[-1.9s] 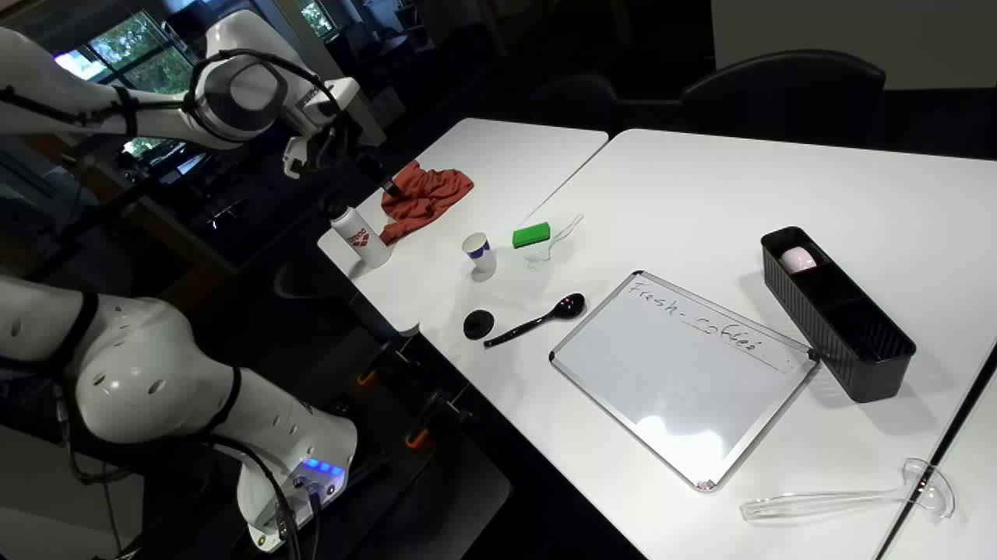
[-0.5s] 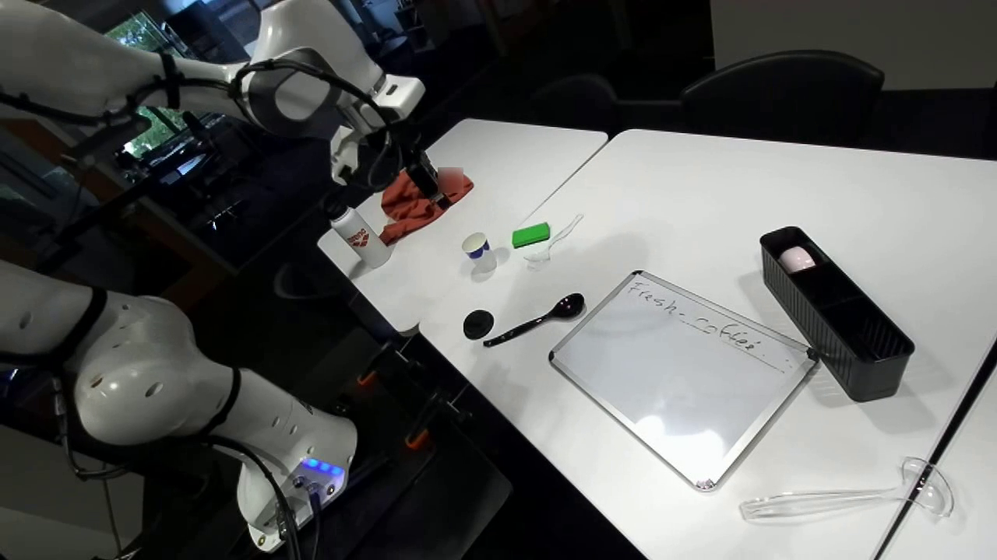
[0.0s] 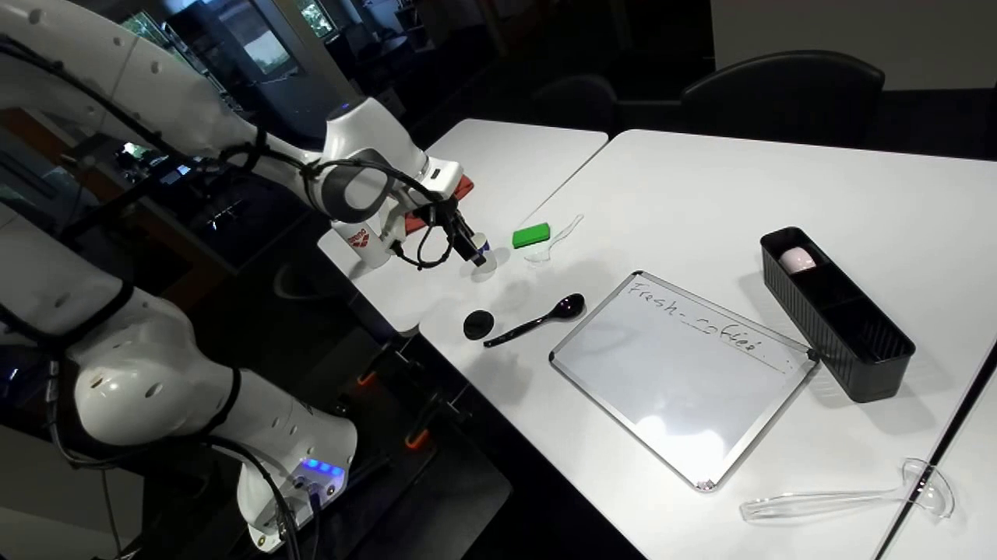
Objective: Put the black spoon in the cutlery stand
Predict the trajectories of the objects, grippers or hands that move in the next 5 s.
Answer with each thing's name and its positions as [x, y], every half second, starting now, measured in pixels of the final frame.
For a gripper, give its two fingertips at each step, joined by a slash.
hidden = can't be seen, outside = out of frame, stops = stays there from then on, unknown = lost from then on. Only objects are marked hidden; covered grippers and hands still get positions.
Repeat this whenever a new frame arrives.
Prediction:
black spoon: [539, 320] [539, 320] [539, 320] [539, 320] [539, 320] [540, 320] [547, 307] [556, 292] [572, 246] [583, 231] [594, 216]
gripper: [483, 261]/[472, 237] [505, 300]/[498, 273] [510, 304]/[504, 276] [528, 316]/[521, 287] [539, 327]/[533, 299] [547, 327]/[543, 310] [549, 318]/[548, 314] [564, 297]/[563, 292] [582, 251]/[580, 246] [579, 219]/[578, 214] [591, 223]/[590, 218]

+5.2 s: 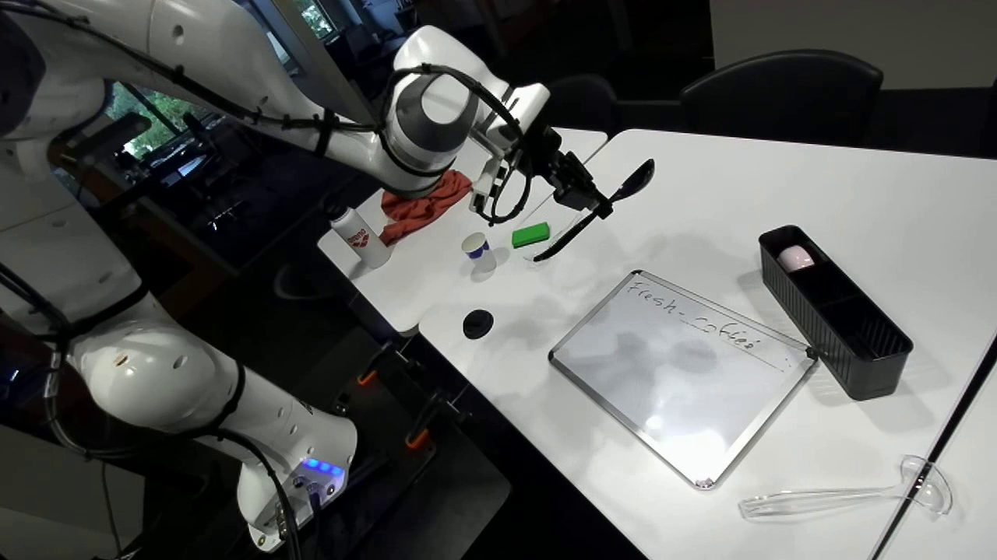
black spoon: [598, 210] [641, 187] [683, 168] [721, 168] [721, 173] [794, 165] [832, 165] [846, 183] [861, 194] [874, 194] [876, 203]
gripper: [609, 212]/[608, 208] [646, 183]/[647, 177] [688, 175]/[691, 168] [726, 181]/[733, 173] [727, 184]/[733, 177] [799, 174]/[804, 166] [839, 172]/[842, 165] [850, 196]/[852, 189] [869, 207]/[871, 201] [887, 202]/[889, 195] [886, 211]/[888, 204]

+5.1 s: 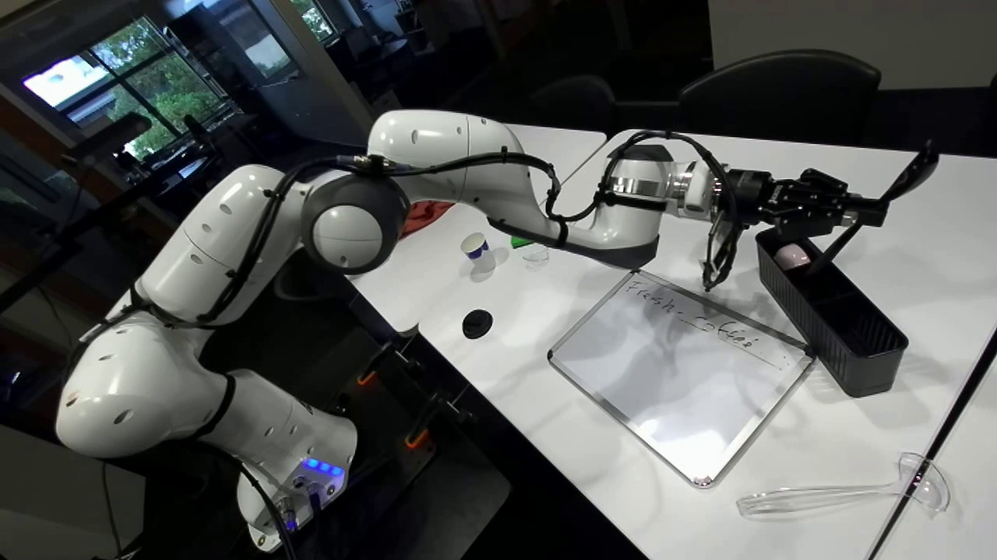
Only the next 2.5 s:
black spoon: [875, 207] [867, 230] [858, 247] [868, 263] stops
gripper: [884, 217]/[886, 211] [874, 241]/[876, 235] [868, 251]/[875, 232] [870, 217]/[890, 172] [872, 182]/[911, 135] [854, 154]/[893, 108]

